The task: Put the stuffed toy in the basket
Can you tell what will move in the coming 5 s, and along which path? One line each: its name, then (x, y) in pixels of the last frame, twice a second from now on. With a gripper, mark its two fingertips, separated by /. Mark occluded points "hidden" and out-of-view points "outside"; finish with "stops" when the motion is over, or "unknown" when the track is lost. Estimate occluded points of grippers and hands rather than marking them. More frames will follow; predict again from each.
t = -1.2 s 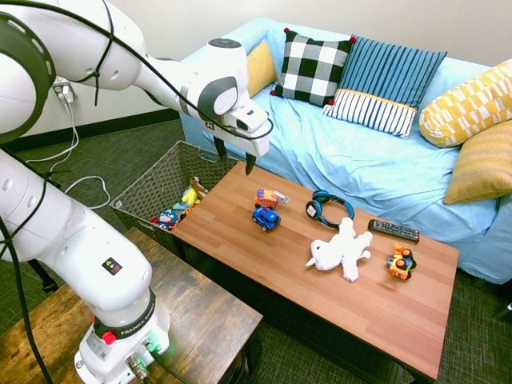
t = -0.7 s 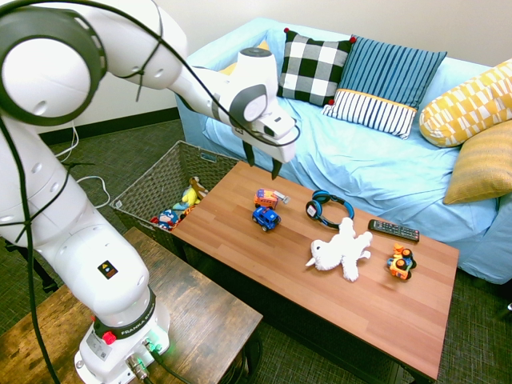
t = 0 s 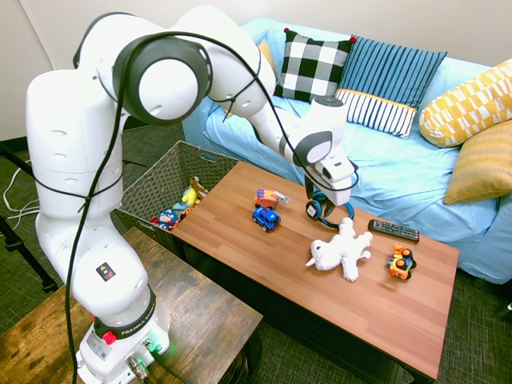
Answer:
white stuffed unicorn: (342, 250) (342, 250) (342, 250) (342, 250) (342, 251) (341, 242) (309, 206) (261, 161) (212, 130) (186, 145) (182, 149)
gripper: (328, 218)/(314, 201) (337, 246)/(326, 228) (339, 256)/(329, 237) (342, 262)/(331, 243) (340, 262)/(331, 246) (340, 248)/(335, 240) (325, 193)/(323, 190) (268, 135)/(266, 134) (210, 133)/(207, 133) (186, 148)/(183, 148) (182, 152)/(179, 152)

